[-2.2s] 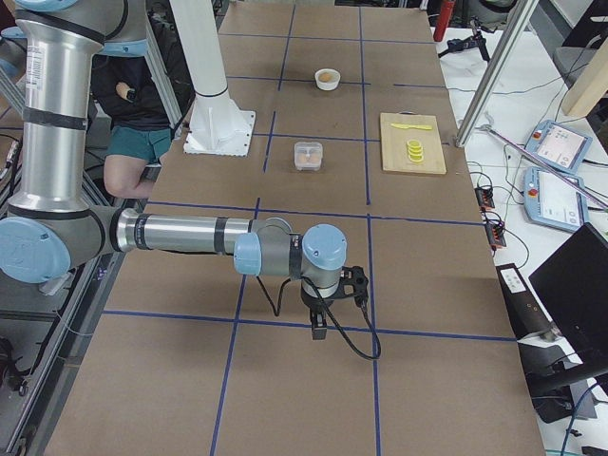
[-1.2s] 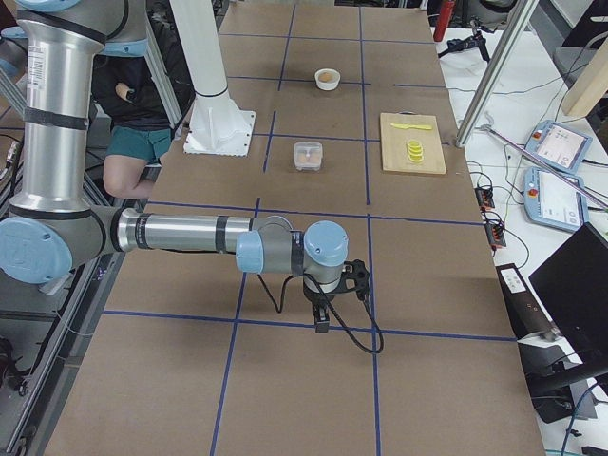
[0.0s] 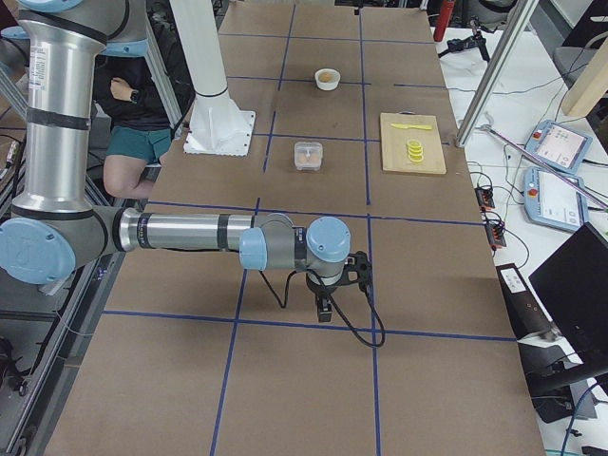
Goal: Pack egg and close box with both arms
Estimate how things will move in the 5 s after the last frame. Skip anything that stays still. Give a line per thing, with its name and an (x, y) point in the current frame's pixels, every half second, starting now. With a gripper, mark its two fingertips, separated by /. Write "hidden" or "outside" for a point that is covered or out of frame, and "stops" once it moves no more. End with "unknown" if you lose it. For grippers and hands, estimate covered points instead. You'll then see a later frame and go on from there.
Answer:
robot's left gripper: (359, 11)/(355, 18) (377, 12)/(371, 19) (368, 29)/(362, 33) (350, 52)/(349, 56) (332, 62)/(333, 67) (328, 68)/(329, 74) (327, 70)/(329, 76) (326, 72)/(327, 78) (325, 74)/(326, 80) (323, 76)/(324, 82) (325, 80)/(326, 87)

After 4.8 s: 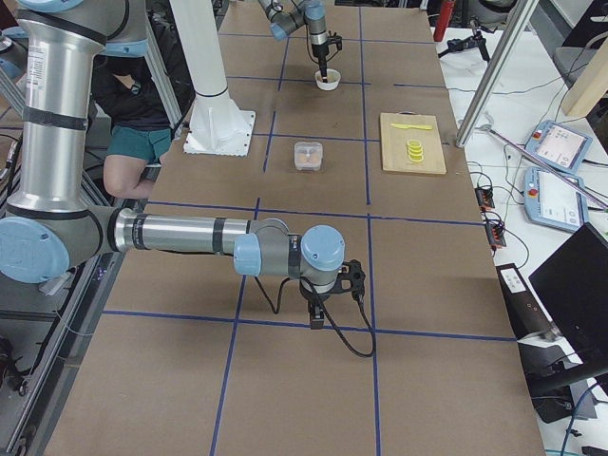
robot's left gripper: (324, 78)/(324, 85) (326, 81)/(326, 88) (325, 82)/(325, 89) (325, 82)/(326, 89) (325, 82)/(325, 89) (325, 82)/(324, 89) (325, 83)/(324, 89) (325, 83)/(324, 89) (326, 82)/(325, 87) (331, 78)/(329, 82) (341, 73)/(339, 77)

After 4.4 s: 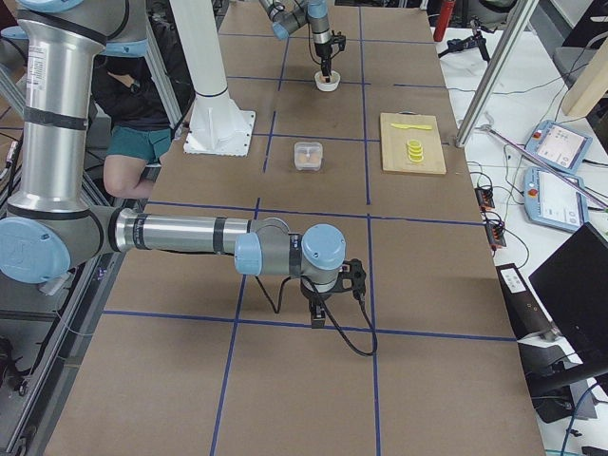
brown egg: (327, 78) (334, 79) (341, 80) (343, 84) (332, 98) (321, 112) (314, 124) (310, 135) (306, 142) stops
robot's left gripper: (329, 79)/(328, 84) (338, 73)/(337, 77) (350, 75)/(348, 78) (350, 88)/(344, 90) (334, 100)/(326, 100) (325, 115)/(316, 116) (320, 128)/(311, 130) (315, 140)/(305, 142) (311, 144)/(302, 147) stops

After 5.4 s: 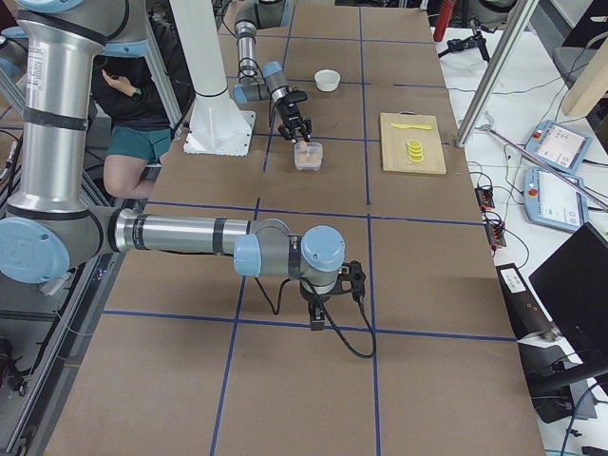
robot's left gripper: (308, 148)/(299, 150) (308, 147)/(298, 150) (310, 144)/(296, 148) (320, 133)/(303, 137) (339, 106)/(324, 112) (359, 70)/(354, 79) (367, 38)/(365, 48) (357, 10)/(353, 19) outside stops
robot's right gripper: (312, 290)/(315, 323) (312, 290)/(315, 323) (312, 290)/(315, 323) (312, 289)/(314, 322) (315, 288)/(318, 321) (335, 276)/(339, 309) (336, 268)/(342, 301) (328, 245)/(332, 278) (321, 216)/(322, 243) (307, 185)/(307, 208) (298, 155)/(298, 176)

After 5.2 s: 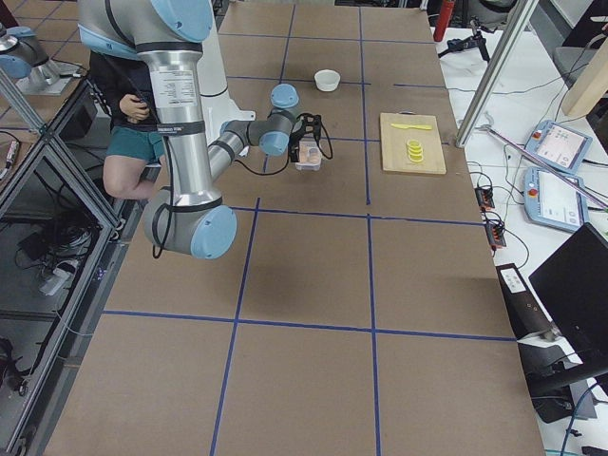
robot's right gripper: (298, 141)/(297, 161) (308, 126)/(305, 145) (328, 134)/(327, 153) (352, 164)/(358, 183) (352, 226)/(361, 251) (330, 263)/(333, 292) (318, 282)/(320, 313) (311, 290)/(312, 322) stops

